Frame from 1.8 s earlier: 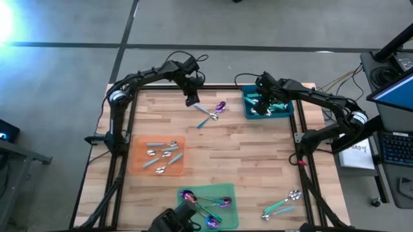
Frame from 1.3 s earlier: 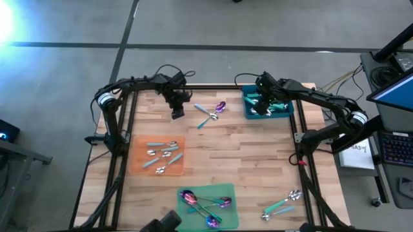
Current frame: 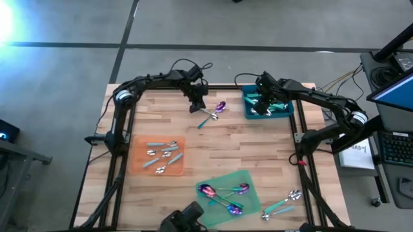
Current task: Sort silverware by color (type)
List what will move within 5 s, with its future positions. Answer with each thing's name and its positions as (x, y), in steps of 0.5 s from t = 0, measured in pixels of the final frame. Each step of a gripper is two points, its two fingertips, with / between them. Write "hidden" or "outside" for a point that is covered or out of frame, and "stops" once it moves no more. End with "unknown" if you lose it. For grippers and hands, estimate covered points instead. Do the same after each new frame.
blue-handled silver spoon: (206, 112) (205, 113) (205, 113) (202, 116) (201, 121) (202, 126) (203, 128) (203, 128) stops
robot's left gripper: (205, 108)/(205, 108) (200, 112)/(200, 112) (203, 110)/(203, 110) (198, 111)/(198, 111) (190, 127)/(190, 127) (192, 133)/(192, 133) (195, 140)/(195, 140) (202, 135)/(202, 135) (199, 130)/(202, 136) (199, 129)/(202, 135) (191, 125)/(195, 131)

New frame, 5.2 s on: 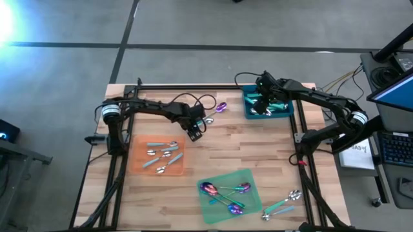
blue-handled silver spoon: (201, 125) (201, 124) (188, 133) (175, 142) (164, 152) (157, 159) stops
robot's left gripper: (190, 127)/(194, 132) (193, 127)/(193, 128) (180, 130)/(181, 131) (158, 148)/(158, 149) (152, 153)/(155, 158) (178, 139)/(182, 148) (199, 142)/(200, 150) (200, 136)/(202, 144) (200, 135)/(202, 143) (202, 138)/(202, 147) (206, 147)/(206, 155)
robot's right gripper: (261, 101)/(265, 97) (261, 101)/(265, 97) (261, 101)/(265, 97) (261, 101)/(265, 97) (261, 101)/(265, 97) (261, 101)/(265, 97) (261, 101)/(265, 97) (260, 102)/(264, 99) (257, 129)/(260, 126) (261, 166)/(264, 162) (276, 194)/(276, 189)

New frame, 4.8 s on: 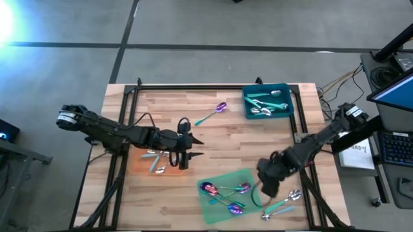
green-handled silver spoon: (283, 202) hidden hidden hidden hidden hidden (273, 116) (266, 103) (266, 107) (270, 106) hidden
robot's left gripper: (204, 144)/(204, 152) (210, 149)/(210, 157) (213, 150)/(213, 158) (213, 150)/(213, 158) (213, 150)/(213, 158) (213, 150)/(213, 158) (213, 150)/(213, 158) (213, 150)/(212, 158) (211, 135)/(210, 142) (204, 113)/(207, 118) (205, 113)/(208, 118)
robot's right gripper: (269, 184)/(271, 179) (279, 201)/(278, 196) (280, 208)/(278, 203) (279, 207)/(277, 202) (283, 206)/(282, 204) (278, 161)/(278, 159) (271, 110)/(272, 108) (267, 94)/(268, 93) (266, 99)/(268, 96) (263, 101)/(266, 95) (260, 102)/(263, 96)

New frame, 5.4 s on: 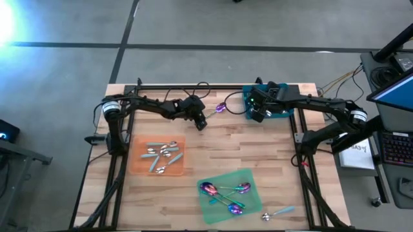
robot's left gripper: (202, 113)/(205, 118) (201, 116)/(204, 120) (200, 119)/(200, 120) (204, 115)/(204, 115) (206, 114)/(206, 114) (204, 110)/(206, 115) (199, 113)/(201, 116) (200, 117)/(200, 118) (205, 118)/(205, 118) (205, 124)/(205, 124) (208, 118)/(209, 121)

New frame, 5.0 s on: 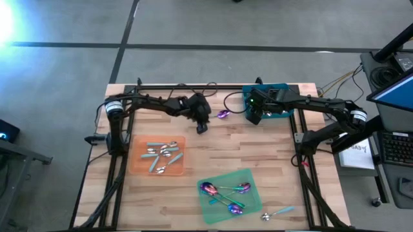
iridescent purple spoon: (212, 117) (212, 117) (212, 117) (212, 113) (211, 108) (211, 112) (213, 113) (216, 113) (218, 120) (226, 145) (232, 182)
robot's left gripper: (209, 119)/(209, 122) (208, 117)/(209, 120) (206, 120)/(206, 120) (208, 117)/(208, 117) (207, 107)/(207, 107) (211, 113)/(211, 113) (214, 116)/(214, 116) (216, 115)/(216, 115) (217, 118)/(217, 121) (213, 130)/(209, 135) (208, 123)/(205, 126)
robot's right gripper: (255, 108)/(259, 102) (255, 108)/(258, 103) (255, 108)/(258, 103) (255, 109)/(259, 104) (226, 112)/(229, 108) (214, 116)/(215, 111) (212, 113)/(213, 107) (212, 111)/(212, 110) (213, 112)/(213, 112) (221, 144)/(221, 144) (227, 184)/(227, 184)

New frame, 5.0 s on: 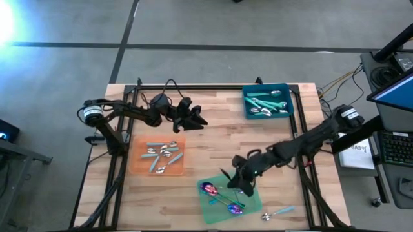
blue-handled silver spoon: (278, 213) (278, 213) (278, 213) hidden hidden hidden hidden hidden (259, 202) (235, 178) (213, 170)
iridescent purple spoon: (232, 185) (235, 193) (233, 202) stops
robot's left gripper: (208, 123)/(204, 126) (206, 123)/(202, 125) (206, 124)/(202, 126) (205, 126)/(200, 128) (204, 127)/(200, 129) (205, 129)/(200, 131) (205, 129)/(200, 132) (204, 129)/(200, 132) (201, 143)/(196, 145) (204, 157)/(199, 163) (204, 166)/(198, 171)
robot's right gripper: (227, 186)/(227, 186) (238, 191)/(238, 190) (235, 200)/(235, 199) (247, 201)/(247, 197) (272, 218)/(272, 214) (279, 217)/(278, 212) (277, 215)/(277, 210) (279, 211)/(279, 211) (269, 213)/(269, 212) (233, 175)/(233, 175) (215, 166)/(215, 165)

